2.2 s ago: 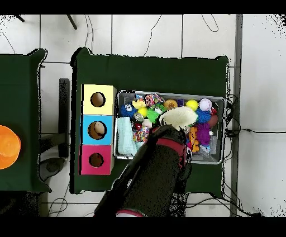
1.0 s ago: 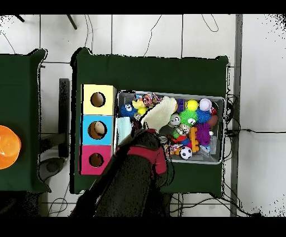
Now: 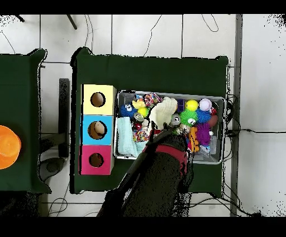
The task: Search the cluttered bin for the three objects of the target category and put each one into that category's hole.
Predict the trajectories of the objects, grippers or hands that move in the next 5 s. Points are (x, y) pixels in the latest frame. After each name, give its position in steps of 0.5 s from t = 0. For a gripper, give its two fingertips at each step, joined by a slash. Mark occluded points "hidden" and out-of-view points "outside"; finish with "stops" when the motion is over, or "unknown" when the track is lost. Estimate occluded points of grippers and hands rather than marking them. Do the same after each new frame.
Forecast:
gripper: (158, 122)/(167, 123) (161, 123)/(170, 123) (175, 125)/(184, 127) (182, 127)/(191, 128) (199, 125)/(209, 126) (204, 117)/(214, 117) (203, 112)/(213, 112) (205, 107)/(214, 107) (203, 106)/(213, 105) (201, 107)/(210, 106) (201, 109)/(209, 107)

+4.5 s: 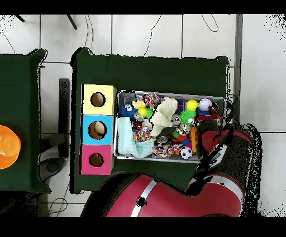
blue spiky ball: (203, 116) (203, 116) (203, 116) (203, 116) (204, 116) (205, 115) (205, 115) (203, 115) (201, 115) (198, 115) (194, 114)
white baseball: (205, 105) (204, 105) (205, 105) (205, 105) (205, 105) (205, 105) (205, 105) (204, 105) (202, 105) (201, 104) (199, 103)
gripper: (201, 107)/(210, 106) (200, 109)/(209, 107) (203, 114)/(211, 111) (203, 118)/(211, 116) (208, 115)/(217, 114) (209, 112)/(218, 112) (211, 112)/(211, 112) (208, 113)/(208, 113) (202, 112)/(202, 112) (196, 112)/(196, 112) (190, 112)/(190, 112)

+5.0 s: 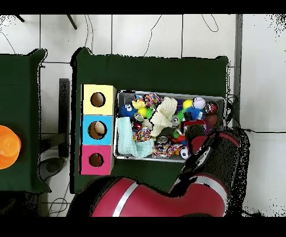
blue spiky ball: (194, 114) (190, 113) (185, 113) (181, 113) (180, 114) (186, 118) (188, 120) (187, 119) stops
white baseball: (199, 103) (196, 103) (193, 101) (189, 101) (187, 102) (182, 103) stops
gripper: (189, 112)/(189, 112) (183, 112)/(183, 112) (177, 113)/(177, 113) (174, 115)/(174, 115) (178, 118)/(178, 118) (186, 125)/(186, 125) (189, 125)/(189, 125) (186, 125)/(186, 125) stops

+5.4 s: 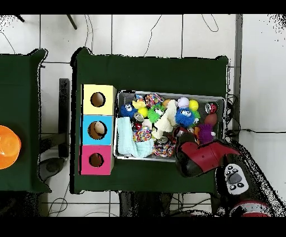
blue spiky ball: (185, 117) (185, 118) (185, 121) (181, 126) (175, 126) (175, 126) (173, 132) (172, 133) (171, 134) stops
gripper: (184, 124)/(185, 124) (185, 127)/(185, 127) (185, 131)/(185, 131) (179, 130)/(179, 130) (173, 129)/(173, 129) (171, 125)/(176, 130) (170, 125)/(177, 131) (166, 122)/(173, 128) (155, 127)/(162, 132) (135, 129)/(142, 133) (126, 129)/(133, 134)

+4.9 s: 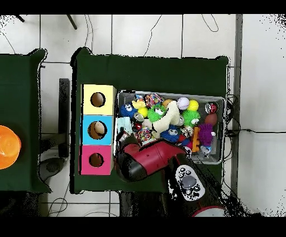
gripper: (125, 129)/(133, 133) (133, 133)/(140, 137) (140, 129)/(148, 134) (145, 119)/(153, 123) (148, 110)/(155, 114) (148, 103)/(156, 107) (146, 100)/(154, 105) (144, 97)/(151, 102) (137, 94)/(144, 98) (136, 93)/(143, 98) (137, 98)/(144, 102)

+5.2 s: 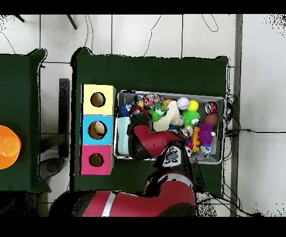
multicoloured patterned cloth: (154, 99) (156, 101) (153, 100) (152, 100) (151, 101) (150, 101) (148, 102) (143, 104) stops
gripper: (139, 97)/(146, 102) (145, 99)/(151, 104) (142, 101)/(148, 105) (143, 101)/(148, 106) (143, 104)/(143, 104) (140, 104)/(141, 104) (139, 107)/(140, 107) (136, 113)/(136, 113) (136, 125)/(136, 126) (138, 136)/(138, 136) (141, 135)/(142, 135)

